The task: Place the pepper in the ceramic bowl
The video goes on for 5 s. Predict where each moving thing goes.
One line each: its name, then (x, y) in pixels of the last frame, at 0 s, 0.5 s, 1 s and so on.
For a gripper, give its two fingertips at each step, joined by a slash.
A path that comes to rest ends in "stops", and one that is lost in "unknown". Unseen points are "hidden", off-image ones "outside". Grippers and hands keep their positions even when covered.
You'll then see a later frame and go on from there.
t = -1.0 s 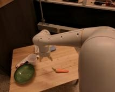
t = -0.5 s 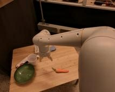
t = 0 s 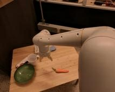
robot's right gripper: (41, 61)/(52, 59) (41, 61)/(52, 59) (41, 61)/(52, 60) (41, 60)/(52, 59) (47, 59)/(58, 57) (47, 59)/(58, 57) (50, 63)/(59, 59) (55, 63)/(61, 58) (53, 68)/(60, 61) (53, 73)/(59, 66) (52, 75)/(58, 68)

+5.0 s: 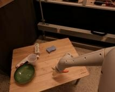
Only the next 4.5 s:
orange toy carrot: (61, 71) (57, 80) (55, 74) (52, 68) (43, 63) (32, 59) (23, 63) (16, 68) (19, 69) (23, 69)
robot's right gripper: (52, 75)/(58, 68) (53, 75)/(56, 71) (55, 71)/(55, 71) (51, 62)/(51, 61) (37, 57)/(38, 56) (25, 52)/(26, 51) (14, 59)/(20, 53) (8, 69)/(16, 57) (10, 68)/(20, 57) (19, 65)/(29, 57)

